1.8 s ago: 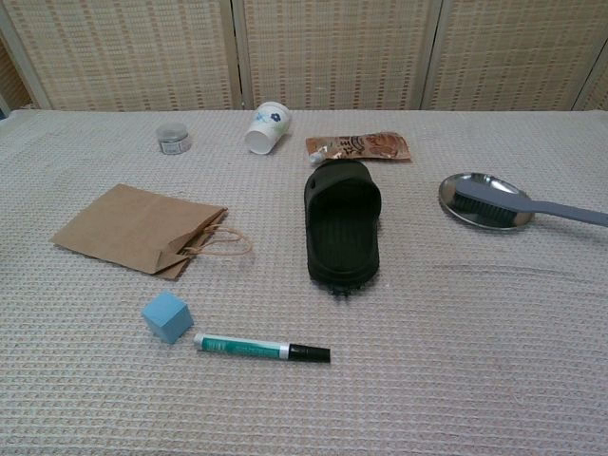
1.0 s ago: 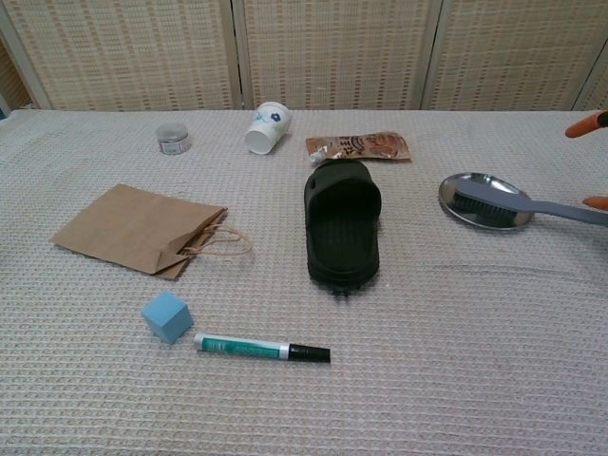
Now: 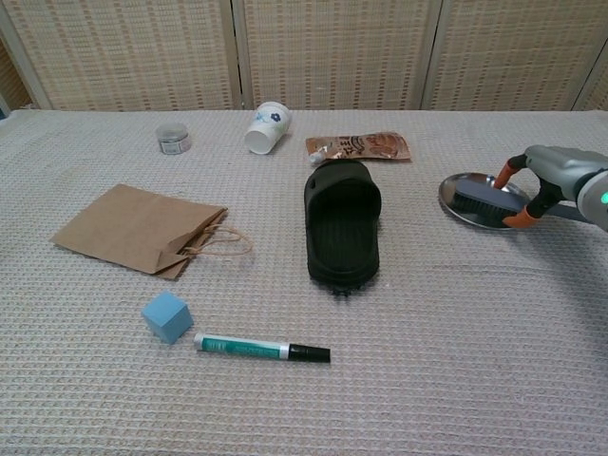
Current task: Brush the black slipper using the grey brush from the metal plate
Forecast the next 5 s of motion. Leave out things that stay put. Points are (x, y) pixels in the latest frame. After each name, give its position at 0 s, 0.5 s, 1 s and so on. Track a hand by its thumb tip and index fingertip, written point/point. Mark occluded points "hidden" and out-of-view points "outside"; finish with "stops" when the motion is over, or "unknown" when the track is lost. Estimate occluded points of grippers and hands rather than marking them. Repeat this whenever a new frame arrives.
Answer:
grey brush: (526, 206) (525, 206) (523, 210) (520, 210) (527, 197) (536, 163) (505, 155) (468, 156) (447, 161) (425, 166) (391, 168)
black slipper: (342, 225) (342, 225) (342, 225) (342, 225) (342, 225) (342, 225) (342, 225) (342, 225) (341, 224) (333, 222) (321, 221)
left robot hand: outside outside outside outside outside (9, 260)/(77, 172) (139, 280)/(205, 207) (257, 299)/(319, 240) (285, 306)/(343, 254) (281, 309)/(340, 260) (277, 309)/(337, 260)
right robot hand: (504, 220)/(497, 186) (490, 215)/(485, 191) (485, 218)/(483, 194) (480, 218)/(479, 193) (487, 203)/(487, 179) (500, 167)/(498, 145) (467, 158)/(465, 137) (430, 159)/(429, 139) (410, 163)/(409, 143) (388, 168)/(387, 147) (353, 168)/(353, 148)

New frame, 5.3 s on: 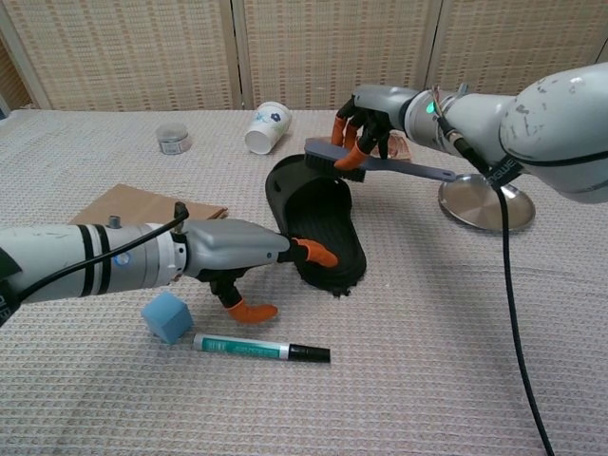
grey brush: (372, 164) (391, 170) (354, 163) (373, 166) (352, 162) (367, 167) (395, 136) (489, 125) (552, 174) (546, 198) (527, 194)
round metal plate: (486, 202) (486, 202) (486, 202) (486, 202) (486, 202) (486, 202) (486, 202) (486, 202) (488, 202) (478, 200) (465, 198)
left robot hand: (275, 310)/(336, 262) (274, 311)/(336, 264) (274, 311)/(335, 264) (271, 311)/(333, 264) (270, 309)/(333, 263) (269, 308)/(332, 263) (279, 293)/(344, 243) (213, 248)/(272, 184) (73, 224)/(116, 154) (12, 224)/(48, 153) (12, 225)/(48, 154)
right robot hand: (335, 164)/(336, 145) (358, 171)/(355, 148) (321, 163)/(320, 140) (340, 168)/(337, 145) (319, 164)/(318, 141) (335, 169)/(333, 145) (363, 137)/(361, 112) (459, 132)/(450, 103) (520, 183)/(508, 155) (511, 204)/(501, 176) (490, 197)/(481, 169)

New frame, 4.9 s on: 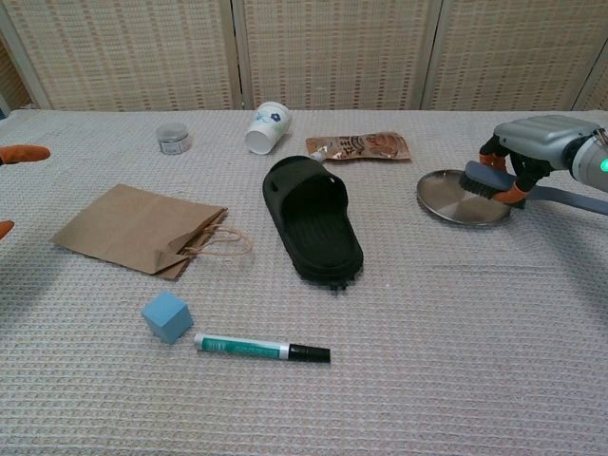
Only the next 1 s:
grey brush: (532, 193) (506, 197) (503, 186)
right robot hand: (495, 196)/(486, 167) (469, 203)/(461, 174) (485, 199)/(450, 145)

